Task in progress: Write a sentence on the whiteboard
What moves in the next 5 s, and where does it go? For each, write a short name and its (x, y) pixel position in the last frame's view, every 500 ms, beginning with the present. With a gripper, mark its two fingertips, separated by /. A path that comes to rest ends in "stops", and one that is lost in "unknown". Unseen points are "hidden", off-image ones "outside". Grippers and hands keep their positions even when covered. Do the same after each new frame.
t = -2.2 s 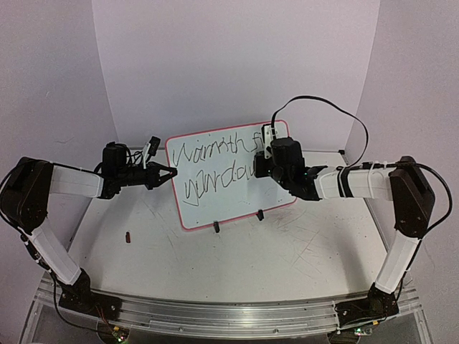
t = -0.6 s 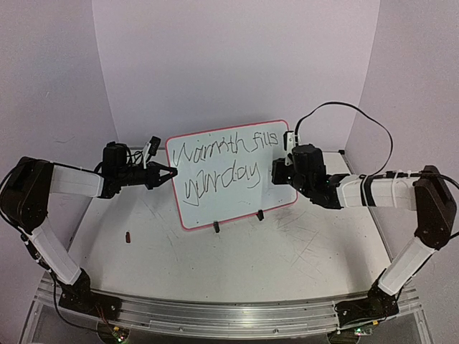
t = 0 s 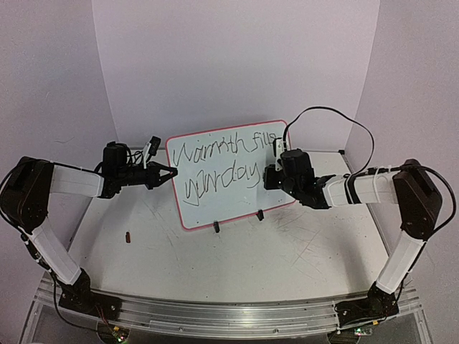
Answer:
white marker pen: hidden (305, 164) (306, 171) (304, 171) (302, 170) (301, 169) (277, 163) (232, 177) (223, 191) stops
red marker cap: (128, 237) (128, 237) (128, 237) (128, 237) (128, 237) (133, 234) (166, 231) (208, 219) (214, 209) stops
left gripper: (177, 170)/(177, 173) (177, 172)/(177, 176) (166, 163)/(168, 166) (147, 199)/(151, 201) (127, 235)/(134, 235) (131, 235)/(136, 234) (167, 228)/(168, 230) (212, 215)/(209, 219) (217, 206)/(214, 211) stops
right gripper: (265, 178)/(267, 174) (296, 166)/(297, 162) (306, 168)/(307, 165) (301, 168)/(302, 164) (295, 168)/(297, 163) (292, 166)/(294, 162) (272, 161)/(274, 157) (232, 175)/(233, 171) (220, 191)/(222, 187) stops

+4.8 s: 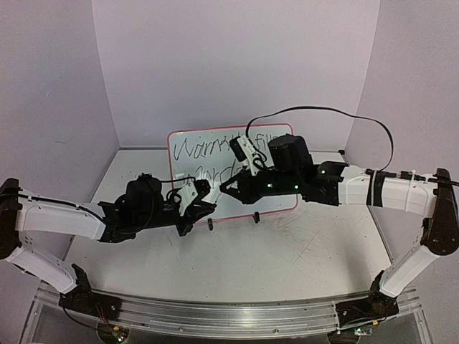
white marker pen: (223, 191) (222, 193) (224, 193) (226, 193) (226, 194) (222, 196) (220, 197) (217, 199) (211, 201) (206, 198) (205, 181)
red marker cap: (214, 208) (214, 208) (214, 207) (214, 207) (214, 207) (213, 208) (212, 209) (210, 209) (203, 211) (196, 211) (194, 201)
left gripper: (217, 206)/(214, 210) (217, 206)/(214, 211) (216, 205)/(214, 210) (216, 204)/(214, 209) (217, 205)/(214, 210) (215, 207)/(213, 211) (214, 207)/(212, 211) (212, 207)/(211, 211) (207, 208)/(205, 212) (201, 207)/(199, 211) (196, 197)/(196, 202)
right gripper: (220, 190)/(222, 186) (219, 192)/(220, 188) (221, 193)/(222, 189) (223, 193)/(224, 189) (222, 193)/(224, 189) (219, 194)/(220, 190) (217, 196)/(218, 192) (213, 199)/(215, 195) (206, 202)/(208, 198) (203, 202)/(206, 196) (217, 181)/(219, 176)

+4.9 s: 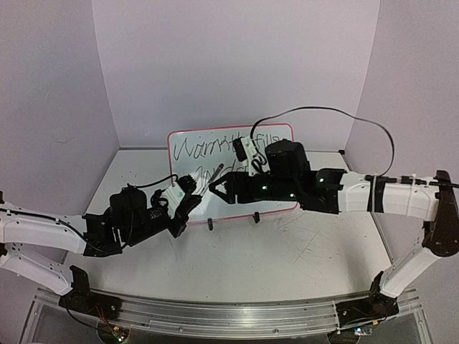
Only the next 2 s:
white marker pen: (211, 181) (169, 186) hidden (156, 231) (156, 231)
red marker cap: (198, 200) (169, 209) hidden (158, 244) (158, 244)
left gripper: (201, 196)/(199, 201) (167, 204)/(171, 206) (154, 237)/(161, 236) (154, 223)/(165, 223) (145, 136)/(153, 139)
right gripper: (209, 189)/(212, 184) (263, 131)/(266, 127) (283, 135)/(285, 131) (300, 130)/(303, 125) (329, 108)/(332, 103)

